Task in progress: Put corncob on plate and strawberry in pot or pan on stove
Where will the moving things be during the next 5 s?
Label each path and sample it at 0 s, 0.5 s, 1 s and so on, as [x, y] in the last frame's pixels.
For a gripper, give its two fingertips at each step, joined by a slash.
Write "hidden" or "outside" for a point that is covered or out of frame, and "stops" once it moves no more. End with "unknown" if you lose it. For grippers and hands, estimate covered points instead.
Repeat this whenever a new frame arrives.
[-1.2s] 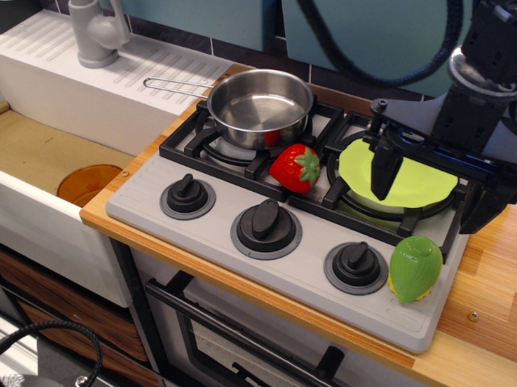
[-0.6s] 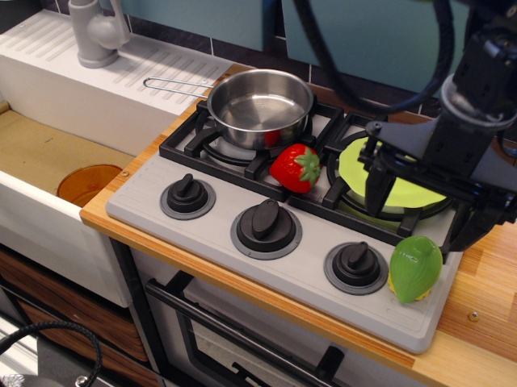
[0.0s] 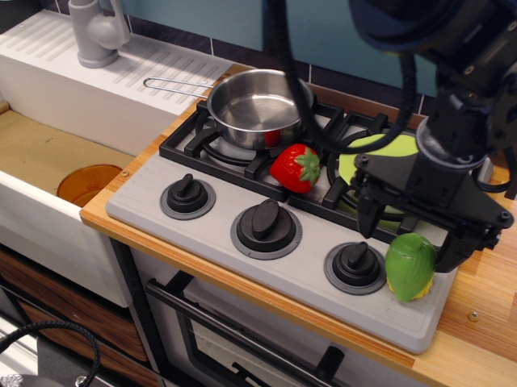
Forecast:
green and yellow toy corncob: [410, 267] [409, 274] [424, 241] [407, 177] [378, 132] [386, 154] [392, 164] stops
black robot gripper: [365, 237]/[441, 271] [373, 262]/[437, 288] [390, 234]/[453, 259] [375, 172]/[435, 197] [349, 129]/[402, 152] [359, 146]/[419, 169] [354, 131]/[424, 159] [337, 107]/[412, 138] [326, 92]/[399, 123] [309, 97]/[376, 130] [279, 108]/[340, 142]

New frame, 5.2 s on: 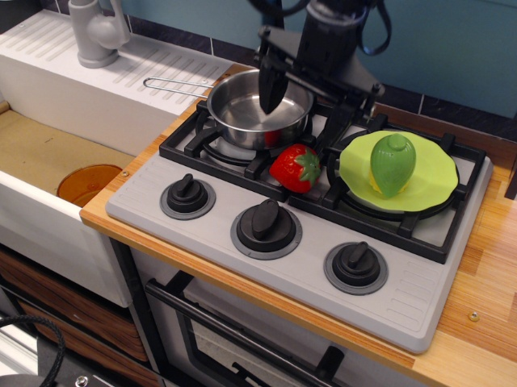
red toy strawberry: [296, 168] [296, 168] [296, 168] [291, 168] [292, 147] [301, 71] [279, 58] [278, 108] [276, 121] [274, 126] [272, 129]
steel pot with wire handle: [260, 109] [260, 109] [260, 108] [259, 107] [259, 106] [259, 106] [259, 106] [280, 115] [286, 118] [289, 119] [290, 120]
black robot gripper: [267, 113]/[326, 147] [264, 137]/[324, 167] [264, 156]/[326, 181] [261, 170]/[317, 191] [263, 153]/[320, 173] [273, 75]/[328, 99] [254, 63]/[301, 85] [250, 107]/[303, 130] [260, 105]/[319, 131] [273, 93]/[339, 121] [281, 85]/[351, 114]

